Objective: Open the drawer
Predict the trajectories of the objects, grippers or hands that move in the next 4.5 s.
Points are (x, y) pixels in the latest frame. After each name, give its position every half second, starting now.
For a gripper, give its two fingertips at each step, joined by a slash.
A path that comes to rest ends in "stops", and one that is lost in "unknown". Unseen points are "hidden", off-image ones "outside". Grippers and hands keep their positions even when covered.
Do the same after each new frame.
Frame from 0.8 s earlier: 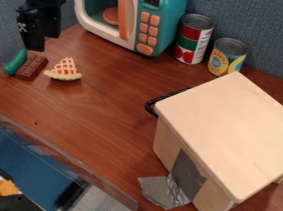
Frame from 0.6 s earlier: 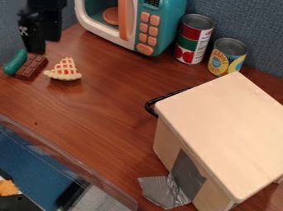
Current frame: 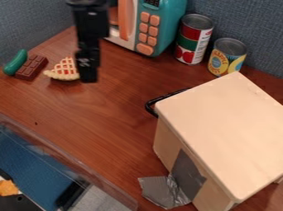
wooden drawer with red front: (214, 141) (214, 141) (214, 141) (214, 141) (212, 139) (208, 133) (195, 118) (184, 108) (178, 104) (178, 104)
black robot gripper: (89, 82)/(93, 67) (130, 94)/(132, 80) (144, 101)/(146, 89) (159, 108)/(161, 98) (161, 108)/(164, 99) (159, 103)/(161, 96) (147, 88)/(150, 82) (137, 78)/(140, 71) (129, 73)/(132, 65) (127, 65)/(130, 55)

